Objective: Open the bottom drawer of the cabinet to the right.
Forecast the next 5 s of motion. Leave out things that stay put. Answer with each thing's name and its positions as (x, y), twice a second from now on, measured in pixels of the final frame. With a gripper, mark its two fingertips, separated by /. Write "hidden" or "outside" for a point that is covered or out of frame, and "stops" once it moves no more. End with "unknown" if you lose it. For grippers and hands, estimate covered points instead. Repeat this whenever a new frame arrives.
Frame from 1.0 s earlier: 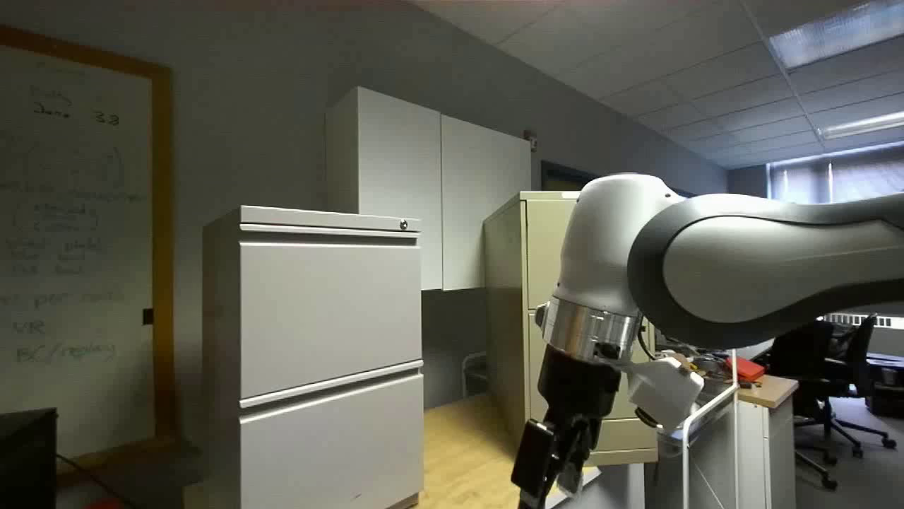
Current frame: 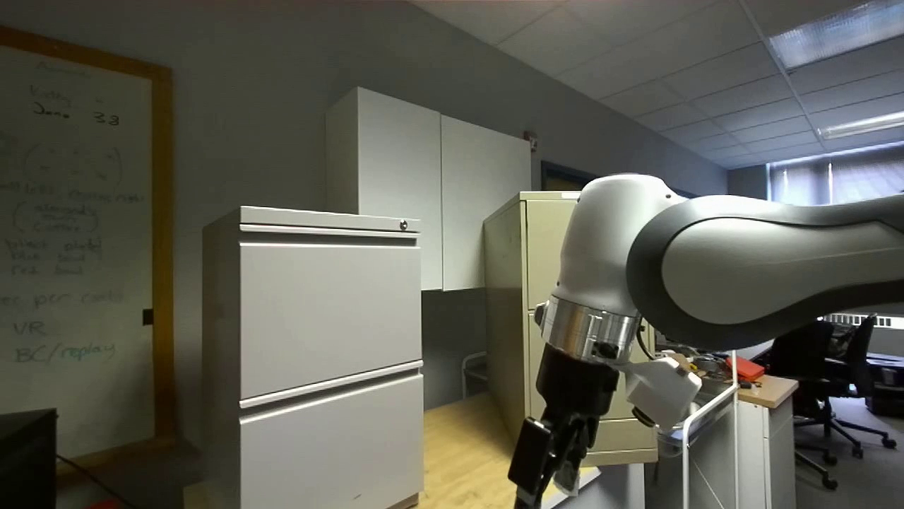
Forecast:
gripper: (563, 483)/outside (544, 452)/(505, 470) (557, 418)/(518, 421) (583, 386)/(549, 375) (609, 398)/(579, 374) (607, 402)/(586, 368) (605, 412)/(588, 378) (604, 416)/(588, 383) (603, 412)/(587, 381) (606, 421)/(590, 389) (616, 417)/(601, 389)

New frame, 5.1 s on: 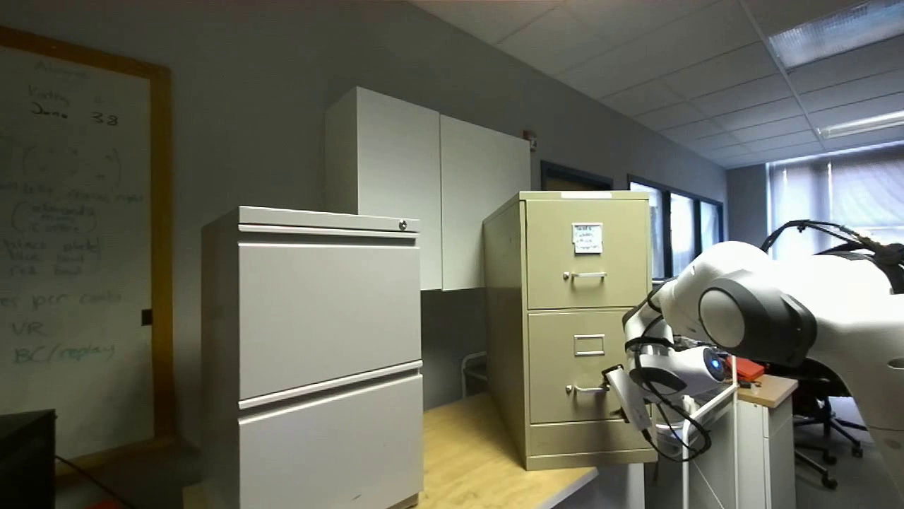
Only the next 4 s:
beige filing cabinet drawer: (590, 366) (590, 366) (590, 366) (590, 366) (591, 367) (594, 370) (602, 378) (612, 390) (623, 401)
gripper: (613, 414)/(601, 389) (594, 397)/(591, 390) (591, 396)/(590, 394) (583, 397)/(581, 395) (582, 397)/(581, 395) (584, 398)/(583, 396) (595, 408)/(594, 406) (611, 425)/(609, 423) (629, 444)/(627, 441)

